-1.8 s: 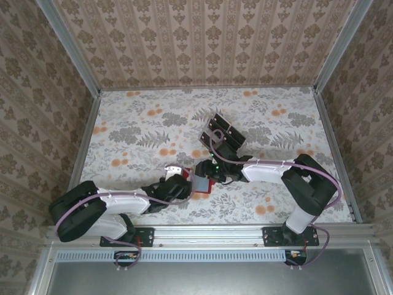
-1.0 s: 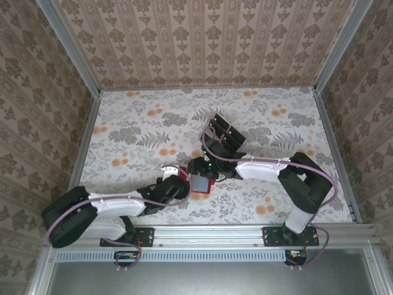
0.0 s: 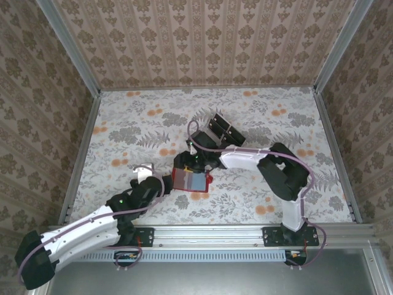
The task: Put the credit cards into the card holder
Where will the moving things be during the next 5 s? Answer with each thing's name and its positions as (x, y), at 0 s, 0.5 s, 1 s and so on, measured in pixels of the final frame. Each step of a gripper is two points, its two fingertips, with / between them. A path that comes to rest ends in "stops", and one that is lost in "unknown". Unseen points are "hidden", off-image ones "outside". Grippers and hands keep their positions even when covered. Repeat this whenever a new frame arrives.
black credit card: hidden (223, 155) (223, 155) (223, 155) (223, 155) (223, 155) (221, 155) (219, 155) (216, 153) (211, 151) (202, 158)
robot's left gripper: (145, 178)/(166, 176) (147, 167)/(169, 165) (154, 166)/(175, 164) (154, 166)/(175, 165) (155, 166)/(176, 164) (155, 167)/(176, 165) (155, 167)/(176, 166) (156, 167)/(177, 165) (156, 167)/(177, 165) (156, 167)/(177, 165) (153, 168)/(174, 166)
robot's right gripper: (175, 166)/(184, 168) (201, 138)/(212, 136) (219, 150)/(228, 146) (222, 155)/(229, 151) (222, 157)/(229, 153) (224, 156)/(228, 154) (224, 156)/(227, 154) (223, 156)/(227, 154) (223, 156)/(224, 156) (218, 148)/(219, 148) (198, 165)/(199, 165)

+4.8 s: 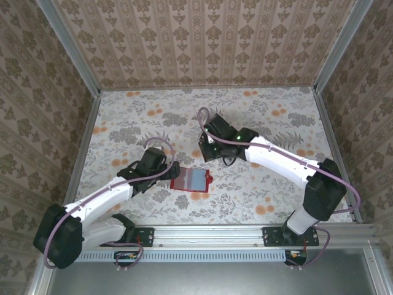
black credit card: (206, 152) (197, 168) (194, 179) (197, 177) (199, 171) (199, 168) (197, 167) (196, 167) (195, 169) (195, 171) (194, 173)
robot's left gripper: (154, 168)/(175, 166) (152, 169)/(173, 168) (152, 170)/(173, 169) (153, 171)/(174, 170) (156, 173)/(177, 174) (161, 170)/(181, 174) (158, 172)/(178, 176) stops
robot's right gripper: (206, 151)/(206, 151) (192, 172)/(192, 172) (195, 181)/(196, 181) (202, 175)/(202, 175) (197, 169)/(198, 170) (202, 166)/(203, 167) (200, 167)/(200, 167) (198, 168)/(199, 168) (198, 170)/(198, 170) (196, 172)/(196, 172) (197, 174)/(197, 174)

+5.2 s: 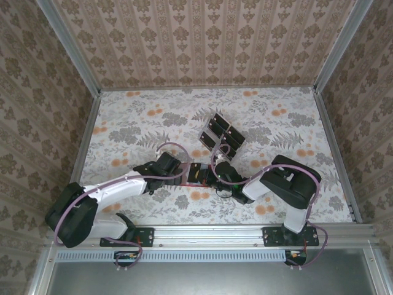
black credit card: (194, 173) (195, 174) (195, 174) (195, 175) (194, 175) (194, 175) (196, 174) (197, 173) (198, 169) stops
robot's right gripper: (197, 174)/(197, 174) (198, 176)/(198, 176) (198, 176)/(198, 176) (199, 176)/(199, 177) (197, 177)/(197, 177) (197, 176)/(197, 177) (200, 175)/(200, 175) (200, 174)/(201, 174) (201, 166)/(201, 166) stops

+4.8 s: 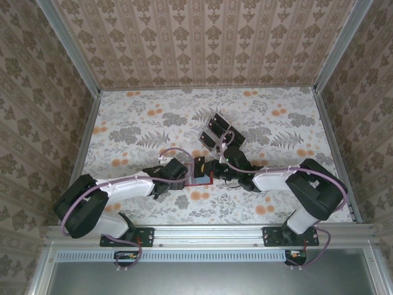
black credit card: (199, 167) (198, 169) (196, 170) (198, 171) (197, 171) (196, 172) stops
robot's right gripper: (202, 168)/(202, 168) (201, 169)/(201, 169) (199, 170)/(199, 171) (201, 173)/(201, 173) (201, 172)/(201, 172) (199, 173)/(199, 173) stops

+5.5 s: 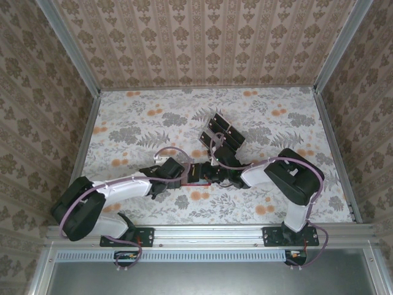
robot's right gripper: (193, 173)/(197, 175) (196, 173)/(202, 175) (194, 173)/(203, 174) (192, 174)/(205, 174) (194, 172)/(206, 171) (194, 173)/(205, 173) (187, 175)/(198, 174) (186, 175)/(197, 174) (195, 171)/(196, 171) (197, 175)/(197, 174) (193, 175)/(194, 175)

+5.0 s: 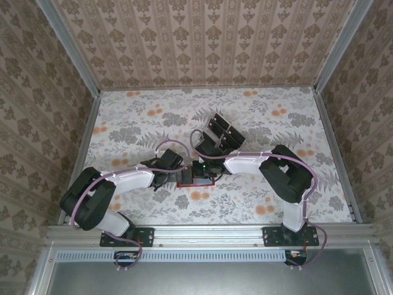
robot's left gripper: (155, 173)/(176, 172) (150, 169)/(171, 167) (149, 172)/(170, 171) (150, 173)/(171, 172) (150, 171)/(171, 169) (153, 171)/(175, 170) (157, 171)/(178, 171) (165, 176)/(186, 178) (173, 175)/(194, 178) (172, 175)/(193, 178) (169, 177)/(190, 179)
robot's right gripper: (193, 175)/(194, 175) (193, 174)/(194, 174) (194, 174)/(194, 174) (192, 177)/(193, 177) (194, 165)/(202, 165) (197, 168)/(206, 168) (193, 169)/(202, 169) (190, 168)/(199, 169) (190, 167)/(198, 169) (191, 167)/(200, 169) (196, 166)/(205, 169)

